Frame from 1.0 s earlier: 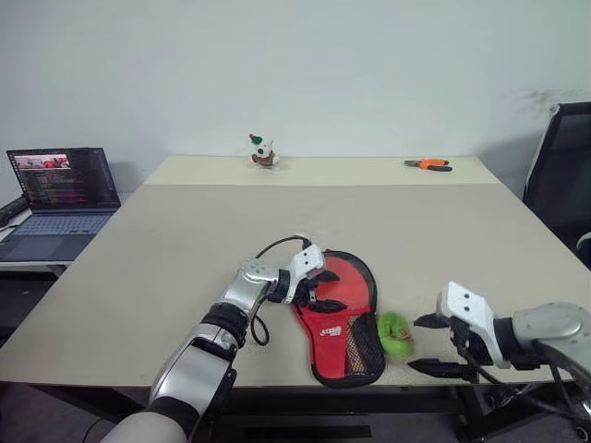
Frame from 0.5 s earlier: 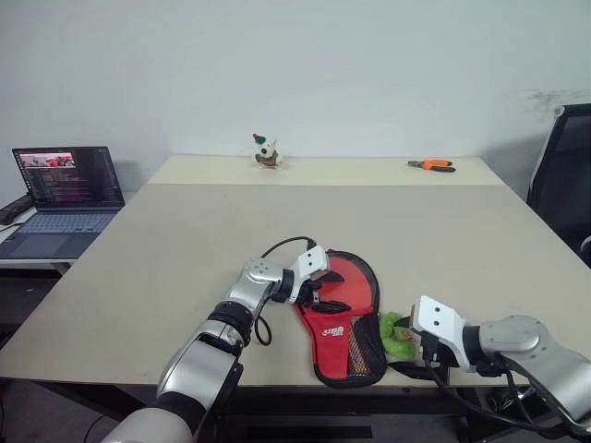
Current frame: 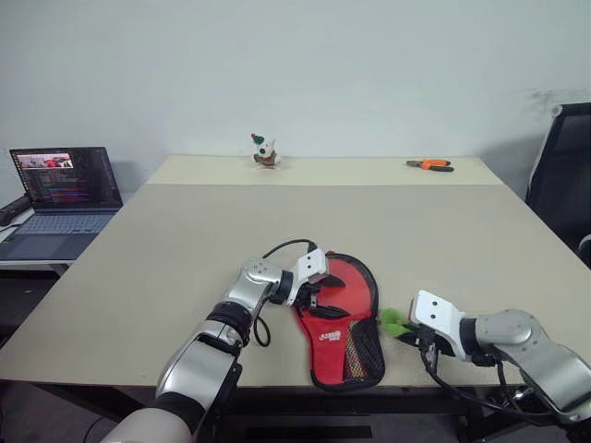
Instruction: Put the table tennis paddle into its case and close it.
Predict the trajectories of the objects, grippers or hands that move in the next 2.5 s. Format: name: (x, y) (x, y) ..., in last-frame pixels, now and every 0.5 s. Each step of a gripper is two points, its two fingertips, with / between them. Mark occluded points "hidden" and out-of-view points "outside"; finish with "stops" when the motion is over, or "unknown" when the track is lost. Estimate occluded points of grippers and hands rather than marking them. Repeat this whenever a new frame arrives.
green plush zipper charm: (397, 324) (404, 365) (406, 415) (393, 437) (377, 432) (366, 425)
red and black paddle case: (340, 319) (346, 321) (353, 324) (354, 326) (351, 325) (344, 324)
left gripper: (346, 285)/(351, 315) (352, 288)/(357, 317) (359, 291)/(365, 320) (361, 293)/(365, 321) (352, 285)/(357, 315) (338, 274)/(343, 305)
right gripper: (402, 326)/(395, 337) (412, 370)/(408, 381) (420, 424)/(418, 435) (401, 428)/(399, 441) (382, 372)/(382, 403) (381, 323)/(382, 352)

